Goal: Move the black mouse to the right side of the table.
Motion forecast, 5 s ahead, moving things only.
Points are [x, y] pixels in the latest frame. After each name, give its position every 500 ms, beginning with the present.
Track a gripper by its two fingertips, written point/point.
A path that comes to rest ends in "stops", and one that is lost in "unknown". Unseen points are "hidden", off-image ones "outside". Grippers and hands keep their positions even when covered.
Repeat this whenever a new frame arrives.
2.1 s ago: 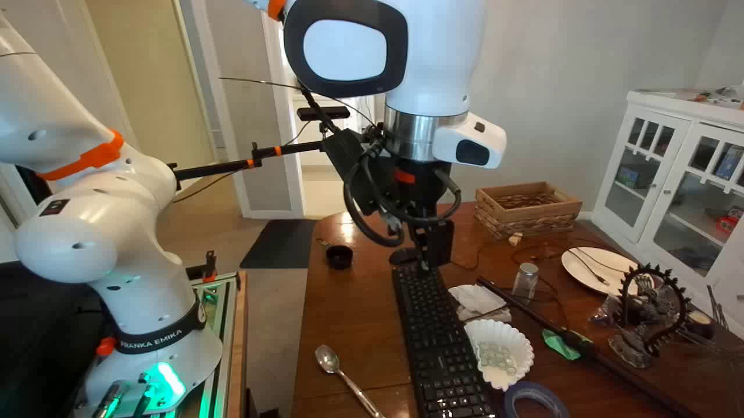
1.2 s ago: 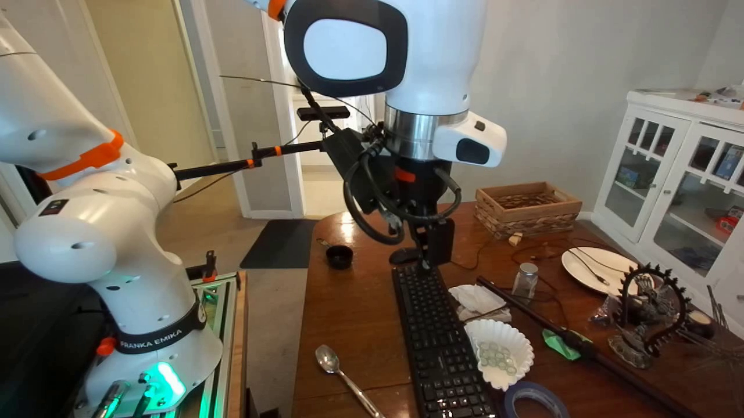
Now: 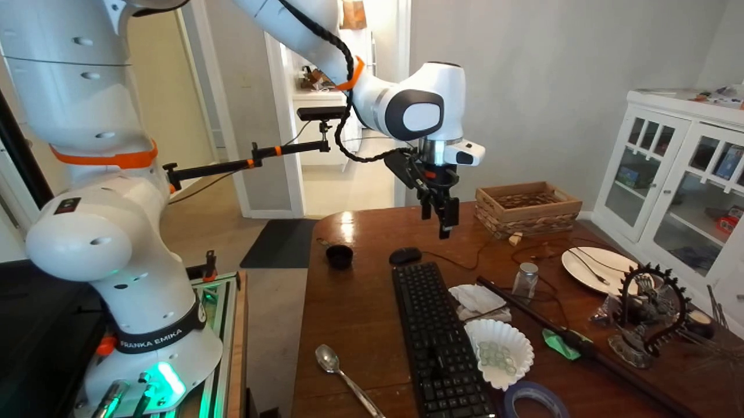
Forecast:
gripper: [444, 238]/[427, 221] [439, 240]/[422, 224] [442, 230]/[424, 215] [429, 231]/[411, 217] [415, 240]/[399, 226] [413, 251]/[399, 236] [423, 253]/[409, 237] [421, 249]/[408, 233] [417, 251]/[405, 235] [414, 256]/[403, 239] [413, 260]/[402, 243]

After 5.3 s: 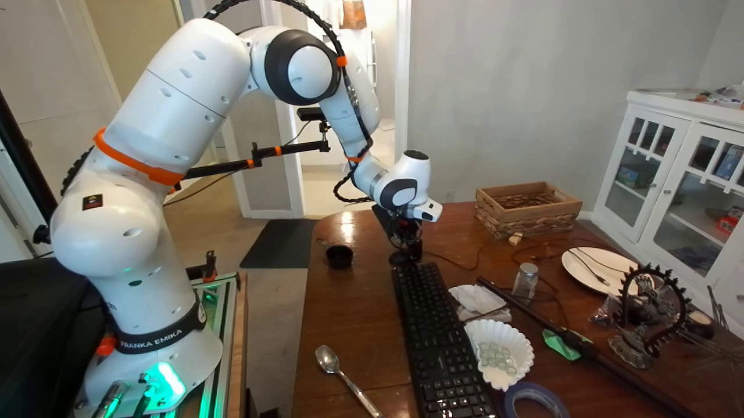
black computer mouse: [405, 257] [405, 257] [405, 257] [406, 256] [407, 252] [400, 234] [396, 230] [402, 264] [411, 309] [420, 351] hidden
gripper: [412, 262]/[401, 245] [411, 260]/[400, 244] [411, 263]/[400, 247] [414, 263]/[405, 252] [416, 258]/[407, 248] [406, 234]/[397, 224] [405, 231]/[397, 220] [412, 261]/[406, 245] [424, 325]/[419, 297] [439, 387]/[423, 346] [448, 409]/[429, 365]

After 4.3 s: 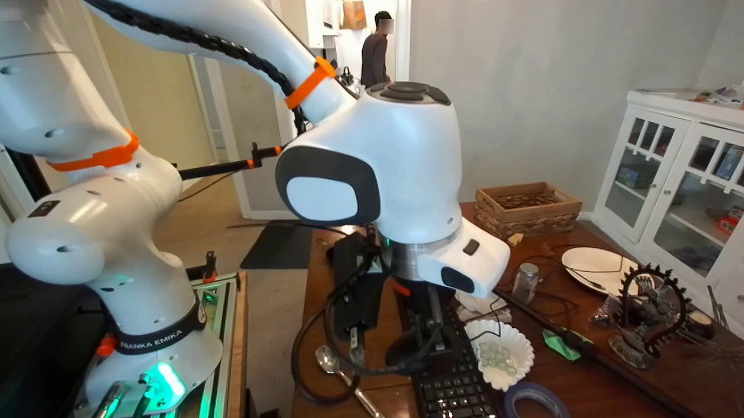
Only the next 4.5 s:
gripper: [435, 370]/[424, 333] [446, 408]/[428, 364] [450, 409]/[431, 365] outside/[447, 399] outside outside outside outside outside [413, 407]/[405, 348]

